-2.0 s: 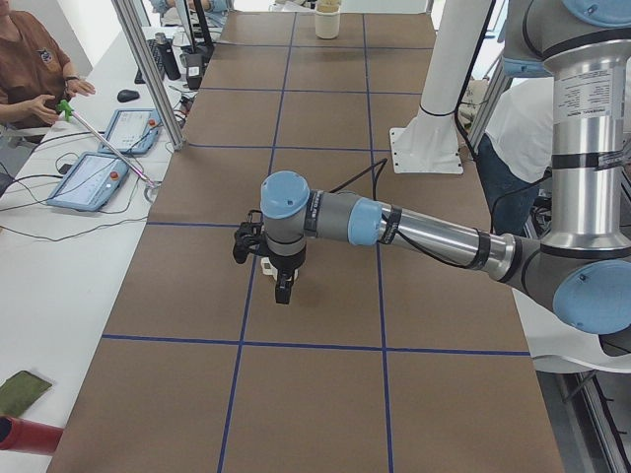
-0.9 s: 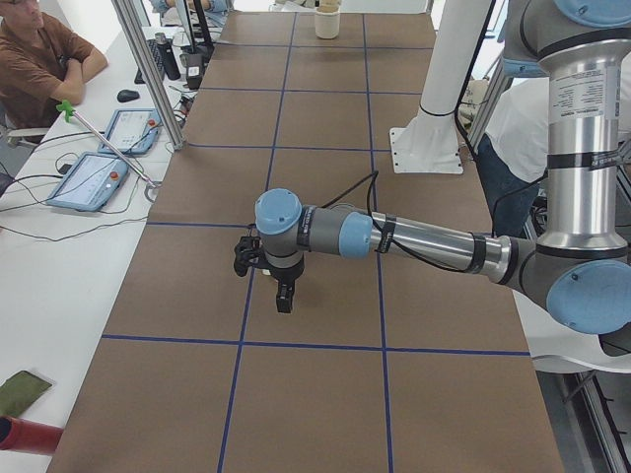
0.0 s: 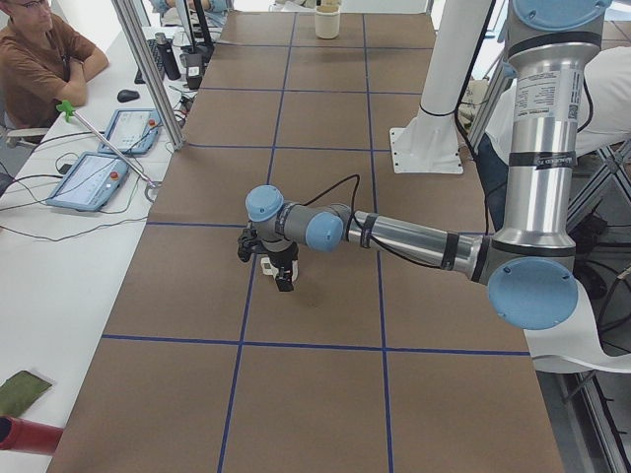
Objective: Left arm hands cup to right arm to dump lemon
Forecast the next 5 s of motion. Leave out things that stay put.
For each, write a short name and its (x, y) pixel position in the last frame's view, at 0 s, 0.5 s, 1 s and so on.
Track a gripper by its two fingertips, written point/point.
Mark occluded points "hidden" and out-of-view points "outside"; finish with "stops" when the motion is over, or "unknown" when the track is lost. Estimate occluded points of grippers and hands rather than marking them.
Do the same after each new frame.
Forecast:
white mug: (282, 269) (282, 269) (282, 269) (282, 265) (283, 240) (275, 199) (271, 166) (276, 151) (281, 135) (281, 123) (280, 113)
robot's left gripper: (290, 288)/(294, 261) (279, 288)/(283, 261) (281, 287)/(285, 262) (282, 279)/(284, 267) (281, 245)/(281, 244) (275, 200)/(275, 200) (275, 165)/(274, 164) (283, 145)/(283, 144) (286, 137)/(286, 136) (287, 124)/(287, 123) (287, 114)/(286, 113)
robot's right gripper: (319, 8)/(316, 2) (320, 9)/(316, 3) (320, 9)/(317, 3) (320, 9)/(317, 3) (319, 9)/(315, 4) (317, 11)/(311, 7) (305, 14)/(298, 10) (291, 27)/(282, 20) (287, 52)/(279, 44) (290, 71)/(281, 62) (297, 88)/(288, 78)

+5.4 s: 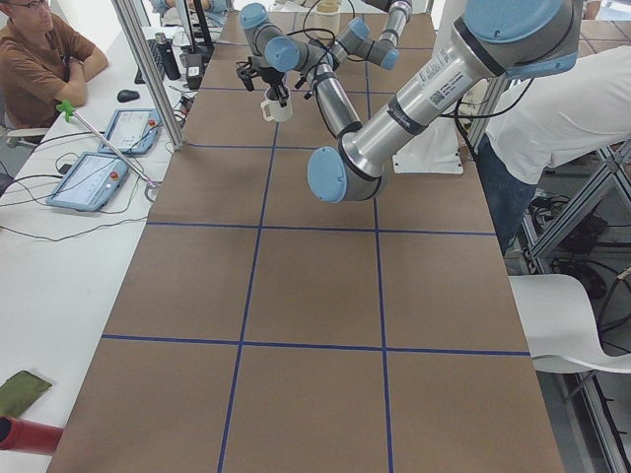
white mug: (279, 105) (281, 101) (286, 98) (292, 95) (297, 93) (300, 92) (303, 92) (305, 91) (307, 91) (307, 91) (306, 82)
robot's left gripper: (284, 106)/(284, 106) (286, 102)/(286, 101) (296, 98)/(296, 97) (301, 93)/(300, 93) (305, 94)/(304, 93) (307, 93)/(307, 93) (311, 91)/(311, 90) (314, 91)/(313, 90) (314, 91)/(313, 90) (315, 89)/(304, 78) (303, 74)/(291, 57)

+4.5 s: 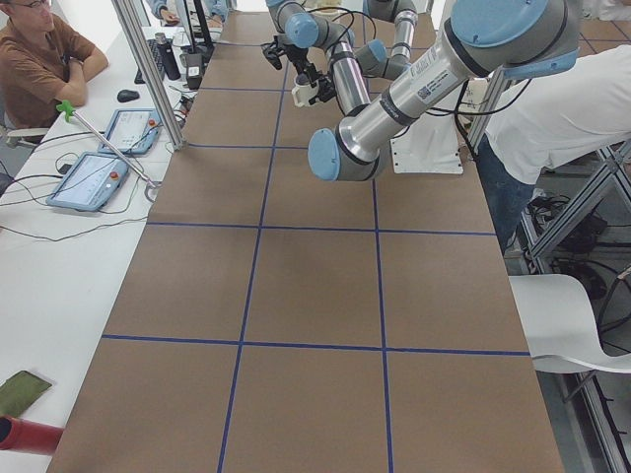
white mug: (307, 91) (306, 81) (300, 67) (295, 51) hidden hidden hidden hidden hidden hidden hidden
robot's left gripper: (314, 88)/(303, 76) (301, 73)/(290, 56) (284, 56)/(276, 34) (277, 51)/(272, 26) (277, 67)/(271, 43) (277, 82)/(269, 60) stops
robot's right gripper: (309, 103)/(302, 92) (308, 95)/(301, 86) (300, 79)/(294, 72) (294, 66)/(289, 59) (297, 50)/(293, 45) (303, 33)/(300, 29) (312, 22)/(309, 22) (320, 19)/(318, 20) (323, 10)/(322, 16) (323, 3)/(324, 12) outside/(326, 12)

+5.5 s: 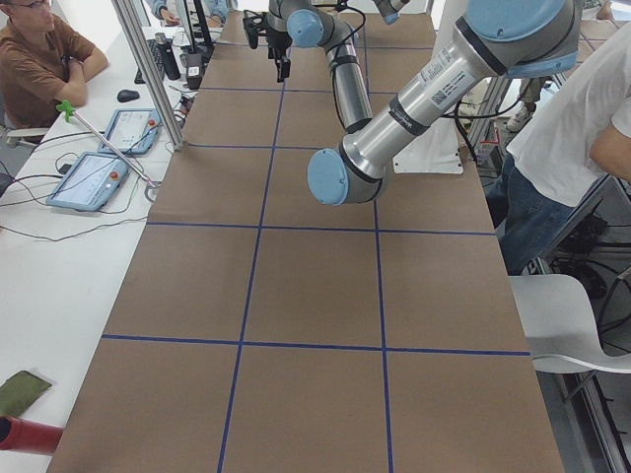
robot's right gripper: outside/(327, 11) outside/(328, 10) outside/(328, 8) outside/(329, 8) outside/(328, 7) outside/(327, 6) outside/(327, 6) outside/(328, 2) outside/(327, 1) outside/(324, 1) outside/(308, 0)

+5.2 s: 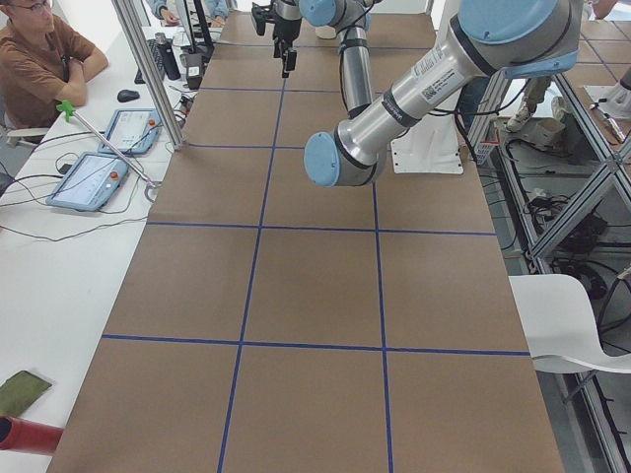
white mug: hidden hidden hidden hidden (266, 56) (274, 68) (283, 83) (289, 86) stops
robot's left gripper: (284, 78)/(277, 60) (289, 81)/(282, 63) (294, 84)/(287, 67) (293, 85)/(286, 67) (291, 87)/(284, 69) (290, 87)/(282, 70) (287, 85)/(280, 68) (287, 87)/(280, 71) (291, 85)/(281, 69) (294, 86)/(284, 72) (299, 88)/(289, 76)
robot's right gripper: outside/(298, 1) outside/(283, 8) (260, 8)/(268, 23) (261, 36)/(265, 43) (265, 62)/(267, 60) (271, 80)/(272, 73) (286, 96)/(284, 86) (293, 101)/(290, 90) stops

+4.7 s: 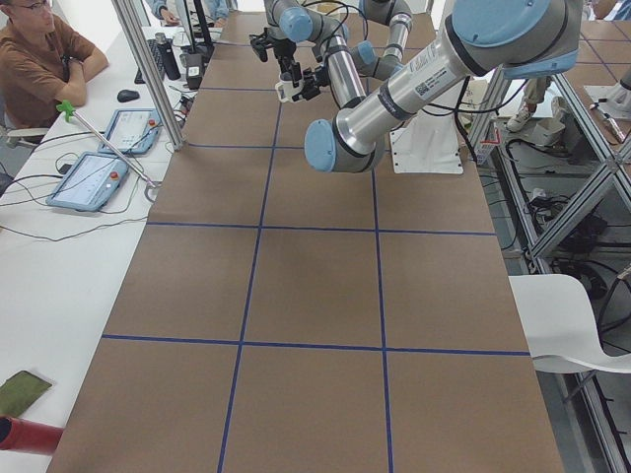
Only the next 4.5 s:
white mug: (290, 86) (289, 84) (289, 83) (289, 83) (290, 83) (291, 83) (291, 83) (290, 82) (286, 78) (281, 74)
robot's left gripper: (296, 88)/(285, 74) (301, 88)/(291, 76) (303, 87)/(295, 78) (304, 86)/(298, 79) (305, 85)/(300, 79) (306, 85)/(301, 80) (306, 84)/(302, 80) (305, 82)/(304, 82) (304, 79)/(303, 78) (293, 73)/(293, 73)

